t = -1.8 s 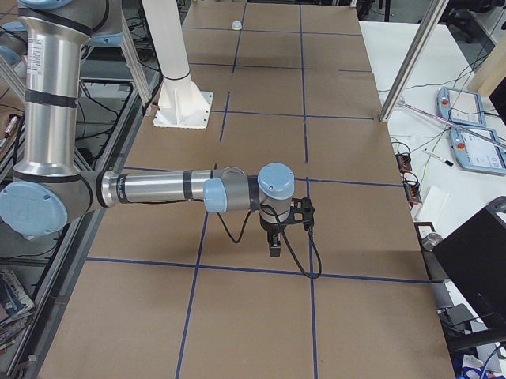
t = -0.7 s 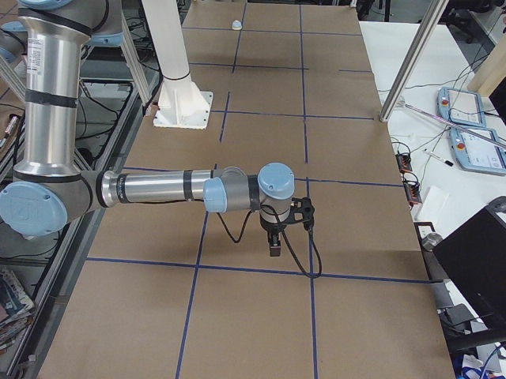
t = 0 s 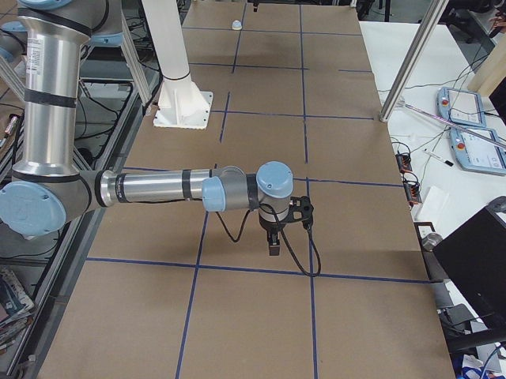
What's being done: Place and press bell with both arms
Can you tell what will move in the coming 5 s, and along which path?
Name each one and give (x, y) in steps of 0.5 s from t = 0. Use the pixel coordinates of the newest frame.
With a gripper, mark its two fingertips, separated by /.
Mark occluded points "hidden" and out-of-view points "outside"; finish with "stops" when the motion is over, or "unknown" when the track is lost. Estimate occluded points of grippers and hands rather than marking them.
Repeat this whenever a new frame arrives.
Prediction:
small blue and white bell: (236, 25) (236, 25) (236, 25) (237, 25) (237, 25) (237, 25) (239, 25) (245, 26) (260, 28) (275, 31) (287, 53)
robot's left gripper: (258, 5)/(255, 12) (247, 12)/(244, 19) (242, 20)/(239, 27) (240, 22)/(237, 28) (239, 22)/(236, 29) (238, 22)/(235, 29) (238, 23)/(235, 29) (245, 23)/(242, 27) (257, 22)/(255, 27) (274, 30)/(273, 35) (288, 47)/(287, 54)

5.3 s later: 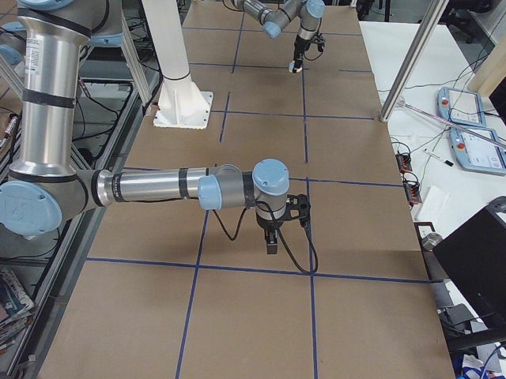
small blue and white bell: (295, 67) (294, 86) (293, 105) (290, 109) (288, 113) (288, 113) (288, 113) (288, 113) hidden hidden (288, 113)
robot's left gripper: (294, 66)/(294, 74) (296, 91)/(297, 99) (290, 102)/(291, 110) (287, 106)/(288, 114) (287, 106)/(288, 117) (296, 96)/(298, 108) (304, 69)/(303, 79) (298, 38)/(296, 47) (294, 13)/(293, 21) (291, 6)/(289, 13) (291, 2)/(288, 9)
robot's right gripper: (269, 223)/(271, 249) (269, 223)/(271, 249) (269, 223)/(271, 249) (269, 223)/(271, 250) (269, 224)/(271, 250) (269, 223)/(271, 250) (271, 221)/(274, 247) (278, 211)/(282, 236) (296, 178)/(302, 200) (302, 129)/(306, 148) (289, 103)/(291, 116)

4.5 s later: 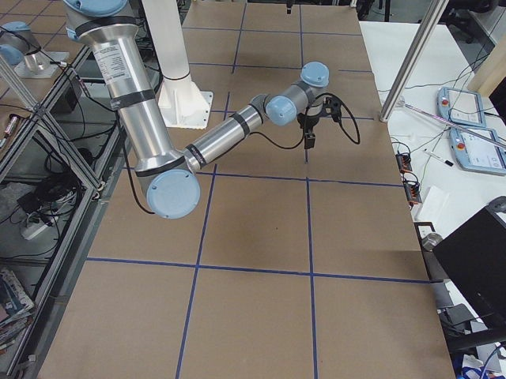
robot's left gripper: (291, 6)/(289, 13) (291, 2)/(288, 9) (290, 0)/(288, 7) (290, 0)/(288, 7) (290, 0)/(288, 7) (290, 0)/(288, 7) (290, 0)/(288, 7) (290, 0)/(288, 7) (287, 0)/(285, 7) outside/(284, 2) outside
robot's right gripper: (302, 129)/(306, 148) (289, 103)/(291, 116) (285, 97)/(285, 99) (288, 103)/(288, 103) (287, 108)/(287, 108) (288, 107)/(288, 107) (292, 100)/(292, 100) (307, 105)/(308, 113) (325, 140)/(331, 156) (315, 185)/(324, 206) (289, 225)/(296, 251)

